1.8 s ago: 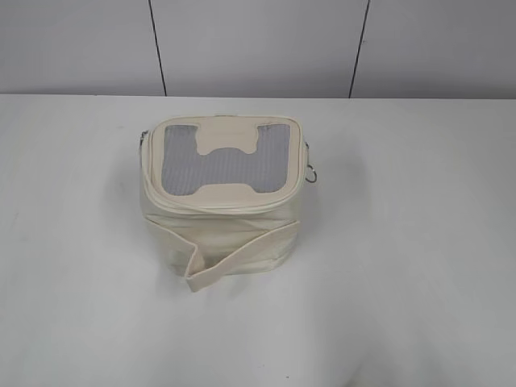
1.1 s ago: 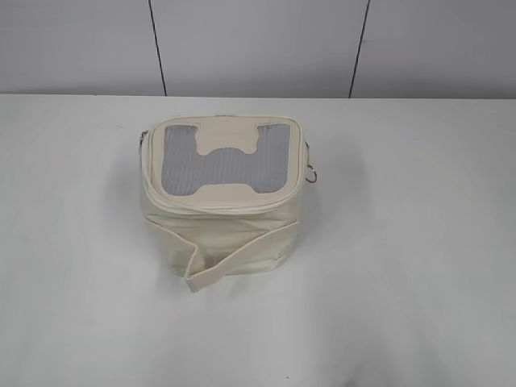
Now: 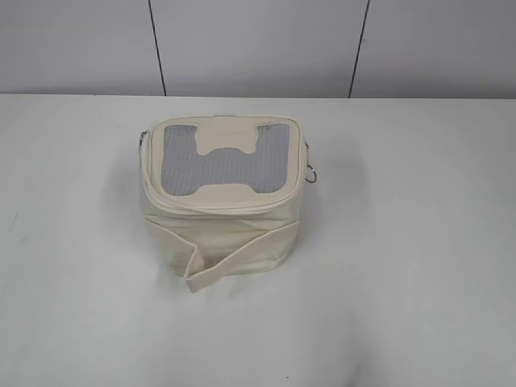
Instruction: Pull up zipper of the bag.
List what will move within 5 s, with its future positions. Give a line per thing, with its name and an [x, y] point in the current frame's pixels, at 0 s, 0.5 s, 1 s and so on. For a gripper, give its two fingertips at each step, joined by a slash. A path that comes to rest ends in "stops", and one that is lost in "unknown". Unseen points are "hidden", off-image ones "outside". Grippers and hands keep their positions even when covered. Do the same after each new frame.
metal ring zipper pull: [142, 141] [142, 141] [142, 141] [142, 141] [140, 141] [134, 143] stops
robot's left gripper: outside outside outside outside outside/[20, 152] [47, 148]/[66, 148] [56, 136]/[75, 140] [101, 135]/[119, 161] [112, 135]/[128, 159] [121, 150]/[135, 169] [124, 147]/[138, 163]
robot's right gripper: outside [410, 72]/[428, 63] [242, 71]/[253, 64] [191, 90]/[203, 79] [183, 118]/[196, 110] [185, 130]/[193, 126] [189, 132]/[191, 131] stops

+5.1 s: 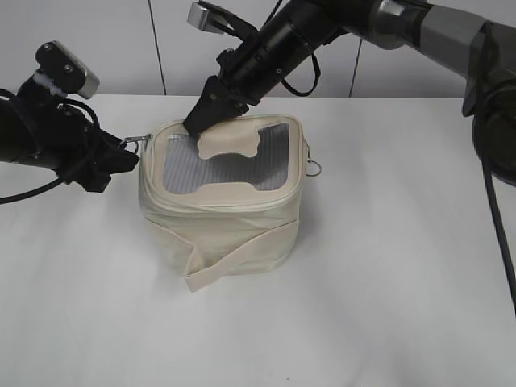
metal ring zipper pull: [133, 145] [127, 141] [124, 156] [127, 201] [165, 219] [223, 219] [231, 226] [228, 232] stops
robot's left gripper: [126, 149]/[136, 160] [122, 146]/[122, 146] [108, 173]/[108, 173] [114, 219]/[114, 219] [149, 244]/[149, 244] [230, 237]/[230, 237] [241, 244]/[245, 254] [132, 184]/[151, 205] [153, 60]/[171, 68] [254, 86]/[264, 101] [275, 118]/[283, 131]
robot's right gripper: [189, 132]/[191, 131] [190, 132]/[192, 132] [190, 132]/[192, 132] [190, 132]/[192, 132] [190, 132]/[192, 132] [190, 132]/[192, 132] [189, 132]/[193, 132] [231, 92]/[248, 96] [322, 72]/[337, 79] [346, 157]/[362, 155] [345, 156]/[360, 153]

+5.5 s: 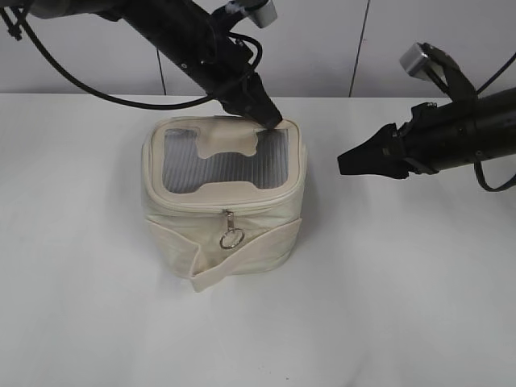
robot's right gripper: [341, 165]/[356, 162] [319, 171]/[334, 165] [297, 179]/[314, 171] [301, 156]/[302, 156] [307, 190]/[308, 190] [300, 186]/[318, 180] [287, 170]/[289, 170] [311, 190]/[311, 190] [320, 203]/[321, 203] [305, 182]/[328, 176] [288, 169]/[309, 165]

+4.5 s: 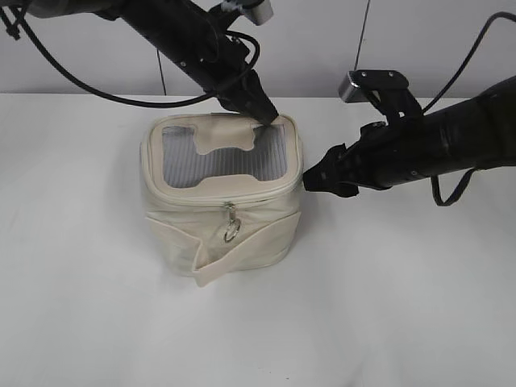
metal ring zipper pull: [232, 225] [233, 222] [234, 222] [235, 221] [235, 221] [232, 220] [215, 218] [219, 221] [219, 222] stops
metal ring zipper pull: hidden [301, 153] [307, 160] [312, 174] [313, 194] [270, 216] [226, 219] [235, 225] stops
robot's left gripper: [272, 118]/[273, 120] [272, 118]/[273, 120] [271, 117]/[272, 119] [271, 117]/[273, 119] [271, 116]/[273, 118] [271, 116]/[273, 117] [268, 114]/[274, 118] [236, 68]/[250, 73] [80, 80]/[100, 88] outside outside
robot's right gripper: [306, 181]/[329, 175] [289, 170]/[310, 167] [297, 163]/[298, 162] [318, 188]/[318, 188] [321, 208]/[321, 208] [263, 231]/[263, 231] [215, 250]/[223, 246] [313, 236]/[343, 227] [445, 267]/[480, 247] [146, 69]/[164, 37] outside

